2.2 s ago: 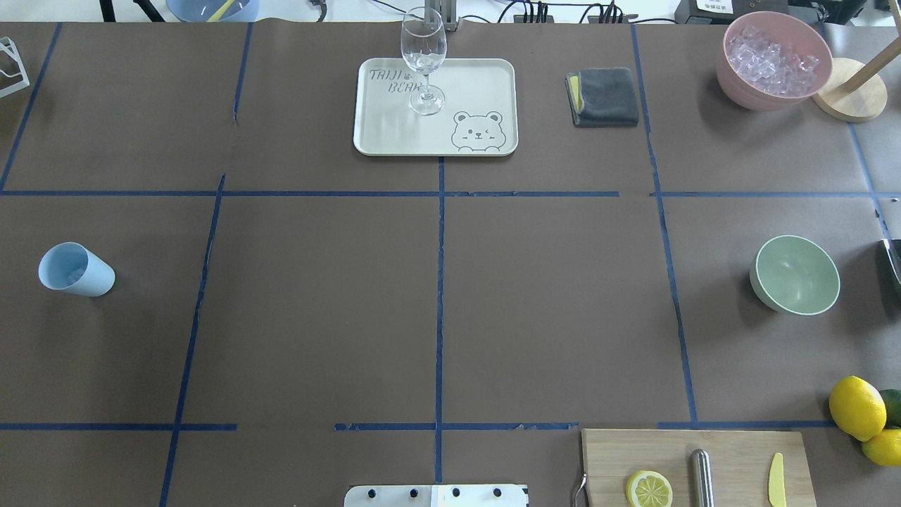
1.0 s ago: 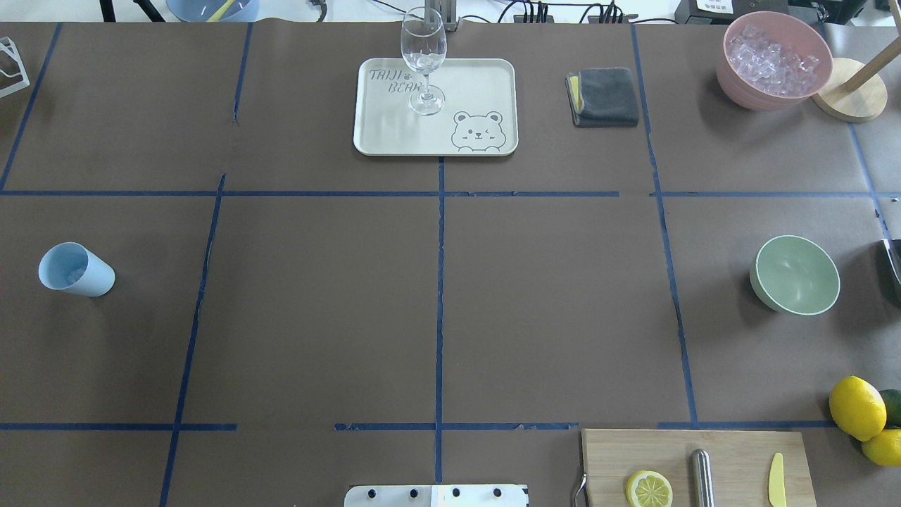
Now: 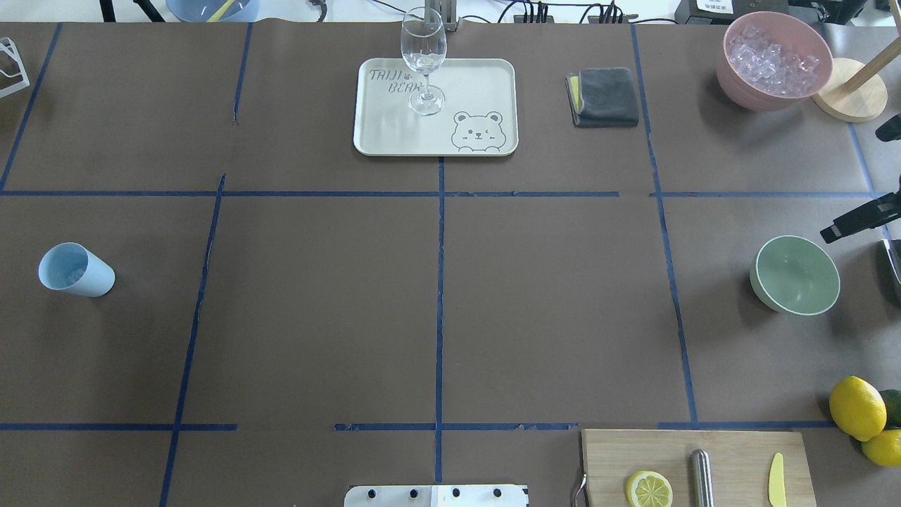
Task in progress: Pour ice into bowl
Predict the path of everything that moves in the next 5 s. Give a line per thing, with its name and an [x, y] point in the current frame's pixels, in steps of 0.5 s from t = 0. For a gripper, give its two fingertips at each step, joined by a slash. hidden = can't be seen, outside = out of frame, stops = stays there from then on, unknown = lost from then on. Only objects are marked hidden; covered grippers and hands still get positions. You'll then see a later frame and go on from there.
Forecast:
green bowl: [795, 275] [794, 273] [784, 263] [711, 242] [544, 207] [363, 220] [308, 251] [300, 262] stops
robot's right gripper: [827, 236]/[867, 222] [799, 256]/[837, 242] [804, 256]/[819, 251] [763, 230]/[765, 229] [571, 205]/[573, 205] [403, 223]/[406, 223] [338, 261]/[341, 261] [343, 254]/[384, 257] [505, 183]/[560, 176] [756, 134]/[800, 114] outside

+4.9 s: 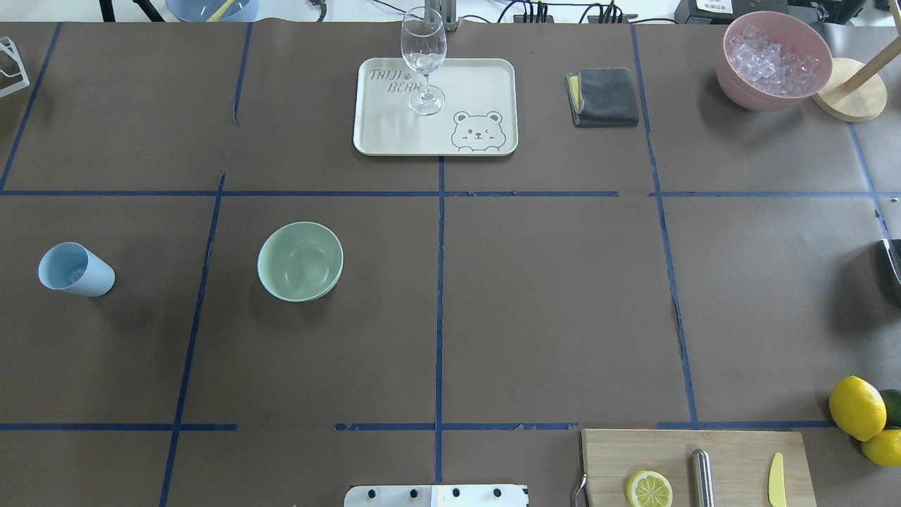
robot's left gripper: outside outside [28, 185]/[75, 203] [29, 251]/[78, 266] [16, 265]/[68, 281] [32, 285]/[83, 299] [52, 285]/[101, 297] [60, 276]/[109, 288] [63, 264]/[113, 274] stops

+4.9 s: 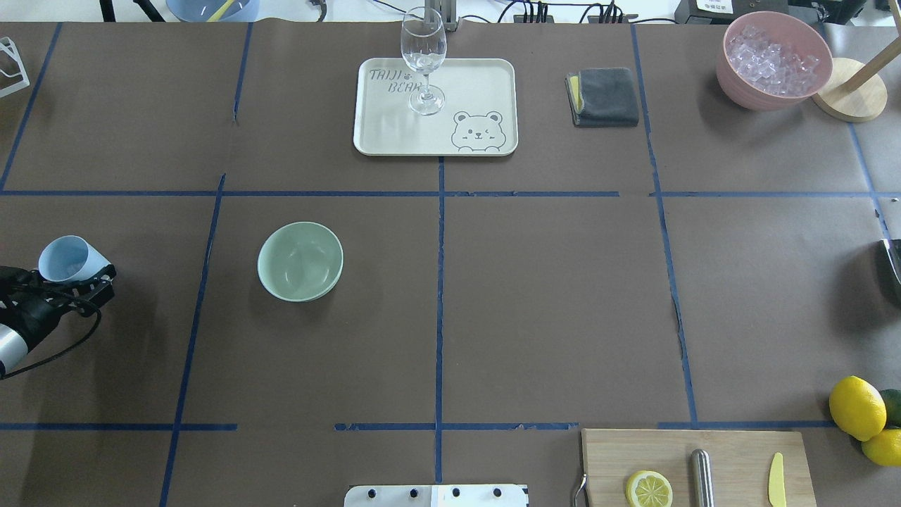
light blue cup: [75, 262] [75, 260] [77, 259] [90, 250] [116, 235] [139, 221] [164, 206] [209, 196] [241, 210] [243, 228] [238, 230]
ice cubes: [80, 269] [80, 269] hidden hidden hidden hidden [172, 206] [206, 201] [237, 215] [245, 234] hidden
robot's left gripper: [63, 261]/[113, 268] [70, 259]/[114, 265] [78, 257]/[113, 262] [90, 248]/[125, 255] [112, 231]/[146, 244] [140, 217]/[173, 233] [160, 198]/[195, 218] [188, 175]/[221, 202] [228, 187]/[248, 217] [235, 203]/[241, 229] [235, 205]/[232, 227]

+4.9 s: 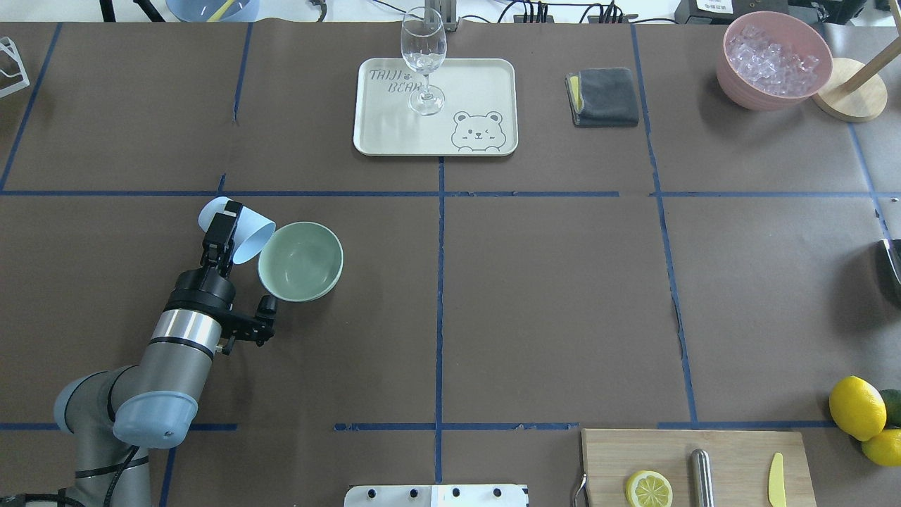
light blue cup: [238, 230] [239, 231] [240, 232] [245, 232] [256, 234] [270, 247] [275, 241] [280, 236] [254, 237] [216, 239] [130, 229]
robot's left gripper: [235, 205]/[233, 229] [241, 209]/[232, 230] [243, 211]/[233, 231] [242, 207]/[235, 227] [248, 208]/[257, 233] [266, 219]/[296, 251] [273, 222]/[308, 250] [284, 229]/[311, 244] [293, 238]/[323, 254] [213, 231]/[244, 246] [87, 208]/[124, 218]

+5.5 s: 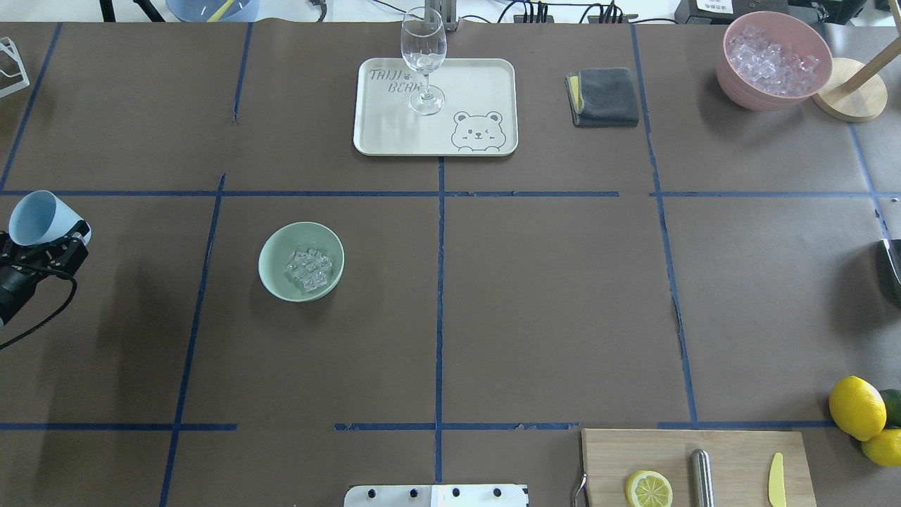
light blue cup: [48, 220] [46, 229] [69, 253] [72, 258] stops
robot's left gripper: [49, 219]/[87, 225] [44, 227]/[80, 229] [66, 249]/[101, 251] [69, 256]/[109, 260] [64, 256]/[114, 265] [43, 248]/[93, 262] [11, 213]/[63, 235] outside outside outside outside
robot's right gripper: outside outside outside outside outside outside outside outside outside outside [785, 178]/[834, 171]

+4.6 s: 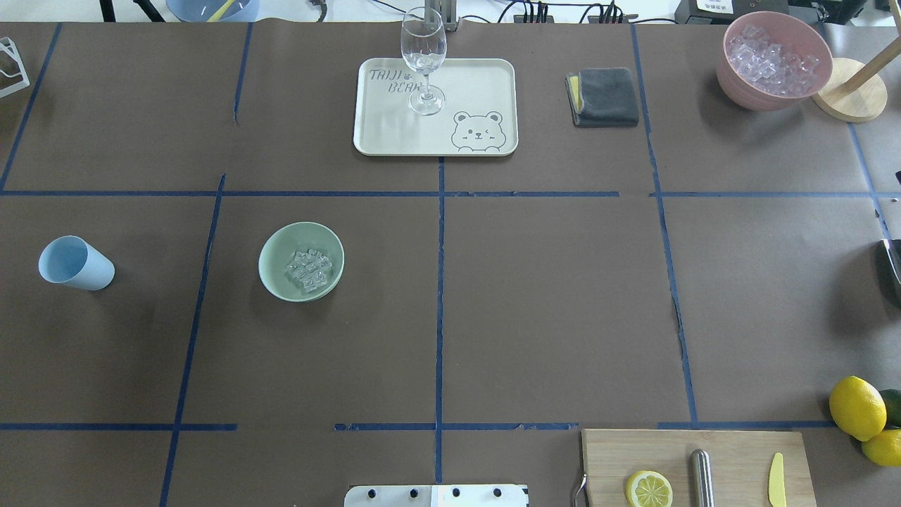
green bowl: [300, 262] [300, 262] [300, 262] [300, 262] [300, 262] [300, 256] [302, 241] [344, 219] [520, 189] [711, 213] [784, 265]
ice cubes: [308, 269] [308, 269] [308, 269] [308, 269] [308, 269] [308, 264] [308, 251] [346, 230] [513, 202] [698, 224] [767, 272]
robot's right gripper: [900, 180]/outside [743, 180]/[794, 175] [540, 209]/[596, 210] [401, 222]/[457, 224] [321, 234]/[375, 238] [323, 255]/[362, 257] [331, 256]/[338, 257] [381, 222]/[384, 222] [557, 187]/[559, 187] [737, 205]/[739, 205] [814, 259]/[815, 259]

